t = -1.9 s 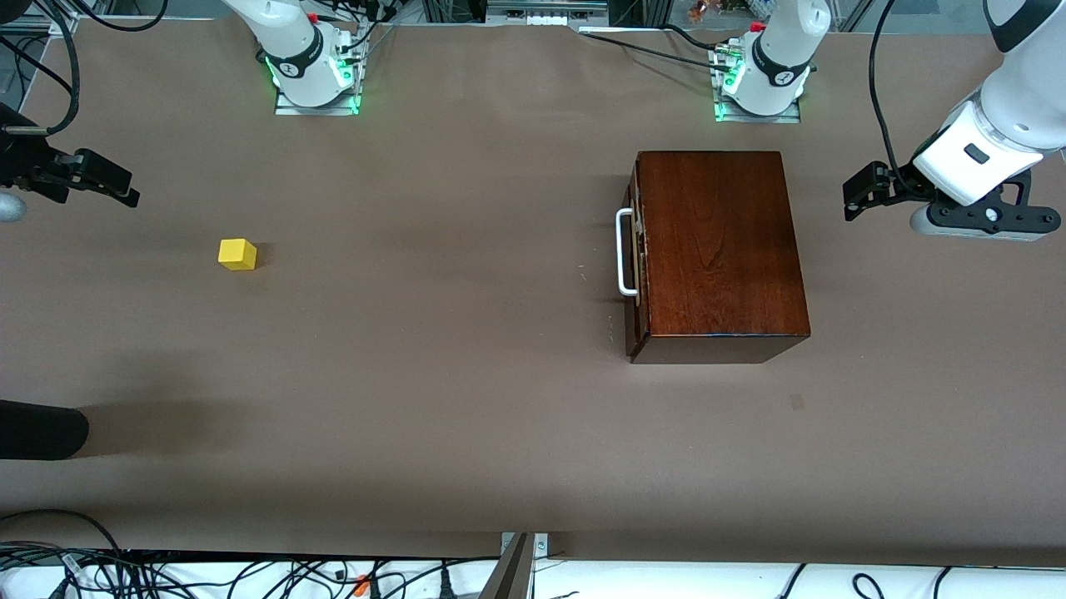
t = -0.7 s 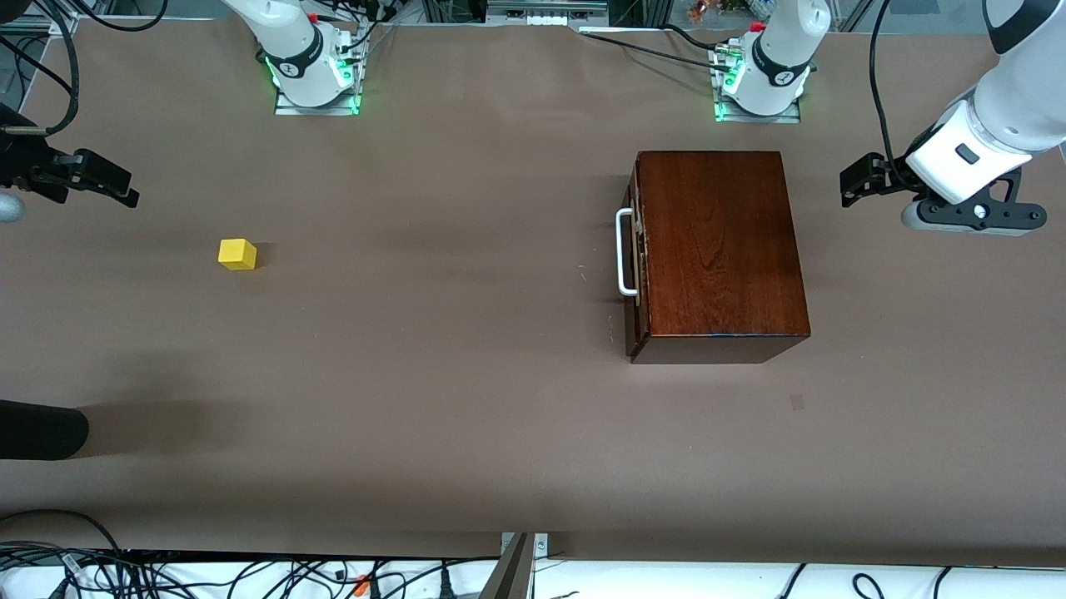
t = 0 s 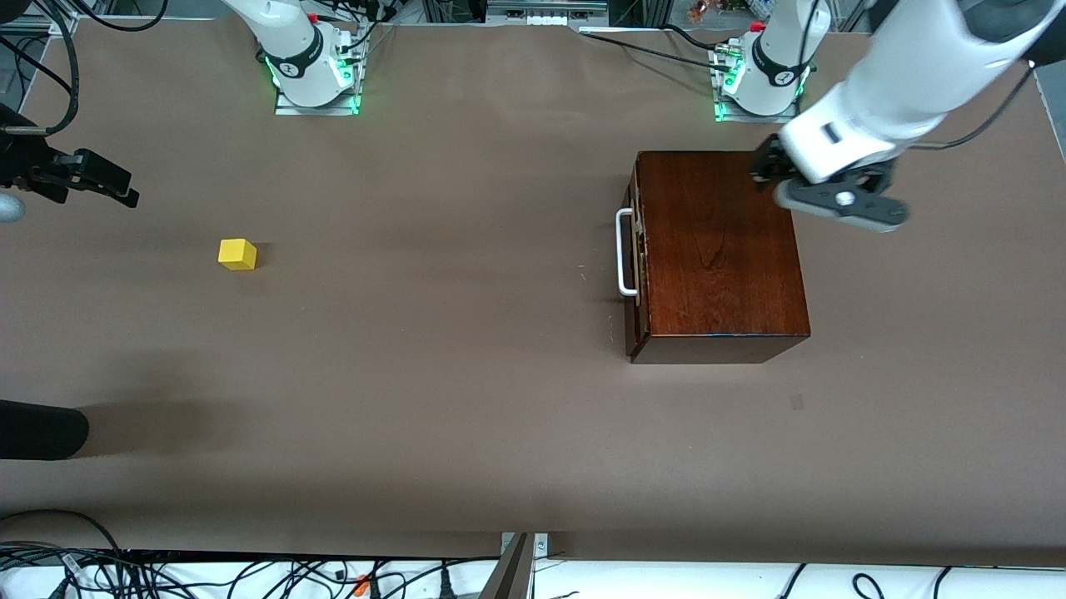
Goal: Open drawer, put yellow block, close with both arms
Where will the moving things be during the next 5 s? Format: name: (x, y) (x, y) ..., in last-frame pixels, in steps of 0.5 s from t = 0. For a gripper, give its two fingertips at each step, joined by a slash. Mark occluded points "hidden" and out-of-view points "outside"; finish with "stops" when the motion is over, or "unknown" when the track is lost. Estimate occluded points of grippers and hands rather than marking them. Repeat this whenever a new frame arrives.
wooden drawer with white handle: (693, 256) (693, 256) (693, 256) (693, 256) (693, 256) (693, 256) (693, 256) (691, 256) (680, 256) (669, 256) (657, 256)
robot's left gripper: (758, 187)/(823, 204) (626, 217)/(683, 231) (566, 224)/(616, 235) (581, 234)/(628, 238) (586, 243)/(632, 245) (586, 247)/(631, 249) (583, 252)/(626, 253) (576, 255)/(620, 255) (559, 256)/(604, 256) (550, 257)/(596, 257) (530, 254)/(576, 256)

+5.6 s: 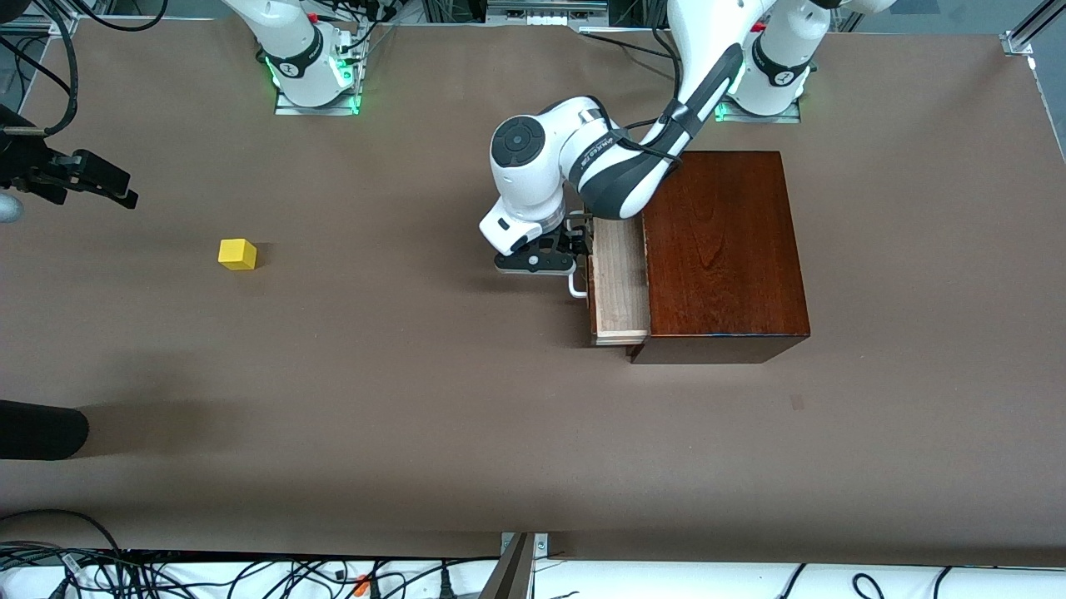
yellow block: (238, 255) (238, 255) (238, 255) (238, 255) (238, 255) (238, 255) (238, 255) (237, 255) (221, 256) (164, 222) (252, 193)
robot's left gripper: (526, 256)/(572, 258) (527, 252)/(574, 252) (557, 227)/(612, 227) (679, 221)/(745, 224) (833, 220)/(902, 226) (847, 218)/(914, 224) (846, 211)/(911, 217) stops
robot's right gripper: (65, 196)/(131, 200) (66, 196)/(131, 200) (58, 188)/(125, 193) (39, 158)/(102, 160) (116, 189)/(169, 189) (175, 246)/(222, 243) (198, 258)/(242, 254) (213, 255)/(252, 252) (210, 261)/(235, 259) (127, 218)/(159, 215) (200, 191)/(233, 198)

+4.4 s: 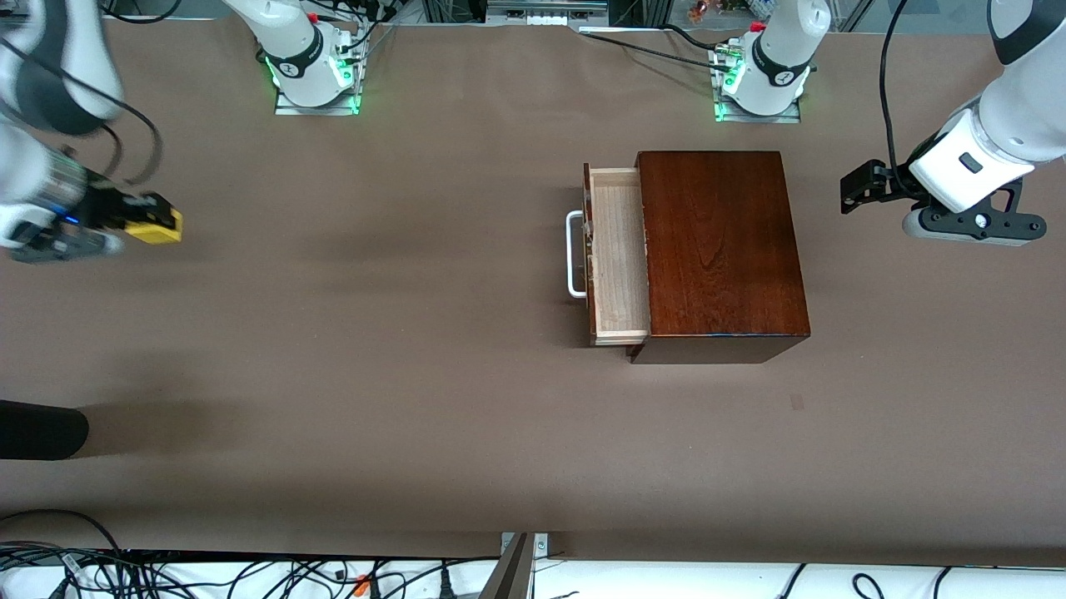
yellow block: (155, 225) (243, 196) (367, 178) (484, 183) (540, 199) (597, 215) (612, 231) (614, 237) stops
robot's left gripper: (846, 207)/(911, 213) (847, 206)/(912, 212) (847, 207)/(913, 212) (847, 206)/(913, 212) (847, 206)/(913, 212) (847, 206)/(913, 212) (847, 205)/(912, 211) (847, 205)/(912, 211) (847, 205)/(912, 211) (848, 200)/(913, 207) (837, 181)/(902, 202)
robot's right gripper: (137, 225)/(169, 221) (180, 193)/(214, 198) (355, 172)/(380, 193) (495, 178)/(509, 206) (566, 200)/(574, 228) (600, 203)/(605, 230) (605, 219)/(610, 245) (606, 228)/(611, 253) (603, 213)/(610, 258) (540, 195)/(550, 249) (372, 197)/(407, 248)

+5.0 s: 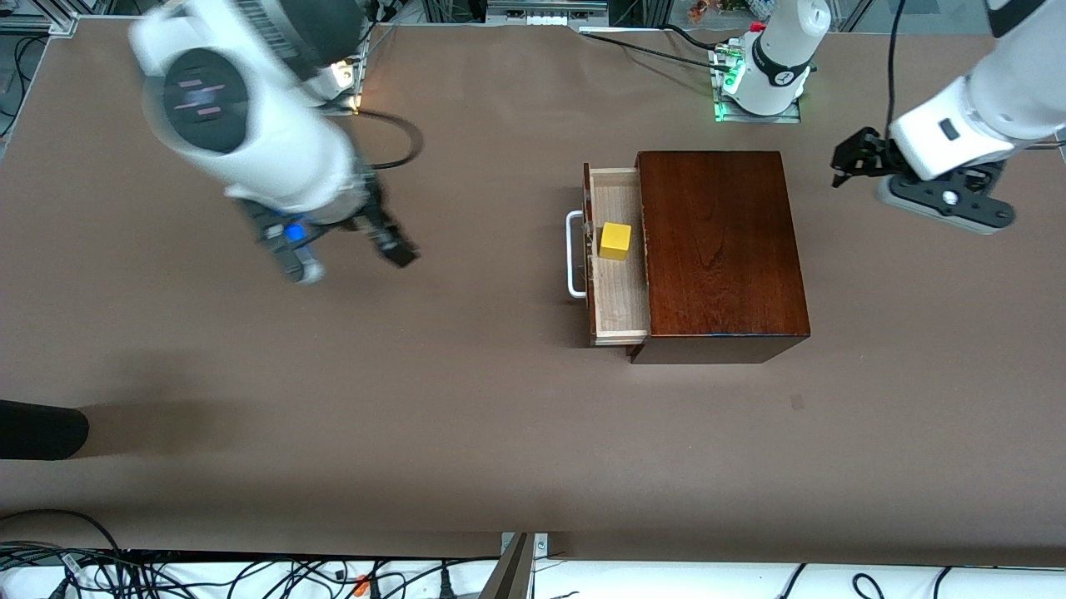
yellow block: (615, 241) (615, 241) (615, 241) (615, 241) (615, 241) (615, 241) (620, 241) (645, 241) hidden hidden hidden
wooden drawer with white handle: (643, 256) (643, 256) (643, 256) (643, 256) (643, 256) (643, 256) (648, 256) (674, 256) (690, 256) stops
robot's left gripper: (836, 180)/(900, 202) (742, 175)/(796, 207) (690, 185)/(728, 230) (608, 163)/(625, 216) (558, 186)/(557, 234) (557, 217)/(550, 261) (565, 222)/(558, 265) (592, 222)/(588, 267) (607, 228)/(605, 274) stops
robot's right gripper: (368, 198)/(404, 248) (208, 208)/(264, 237) (106, 208)/(168, 217) (66, 207)/(132, 209) (71, 208)/(139, 209) stops

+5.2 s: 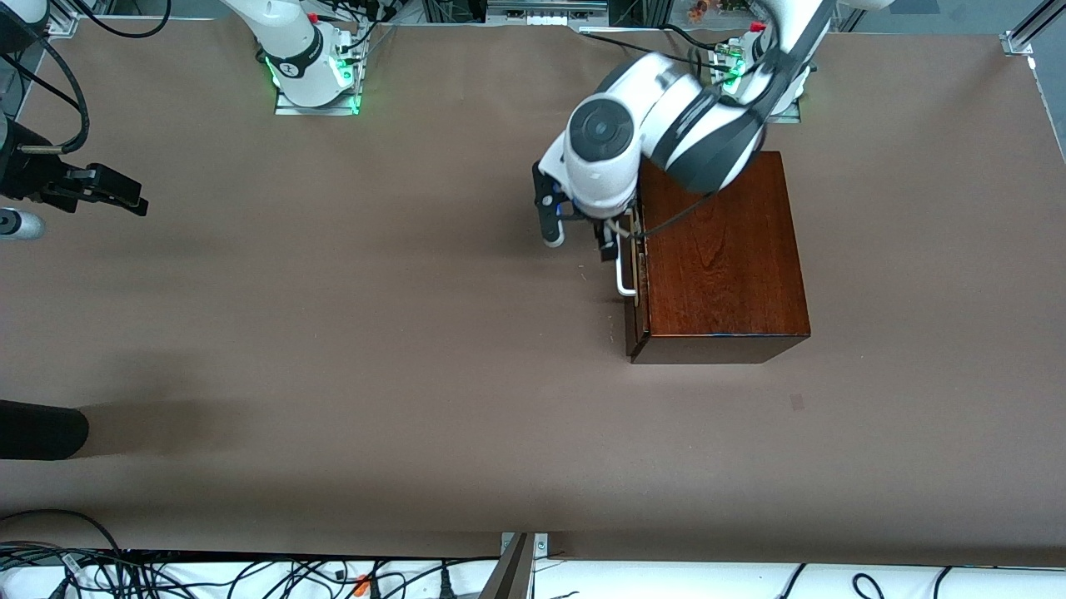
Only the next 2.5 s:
robot's left gripper: (599, 200)/(607, 249) (634, 165)/(675, 206) (751, 189)/(812, 218) (869, 214)/(939, 227) (881, 204)/(948, 205) (877, 205)/(943, 206)

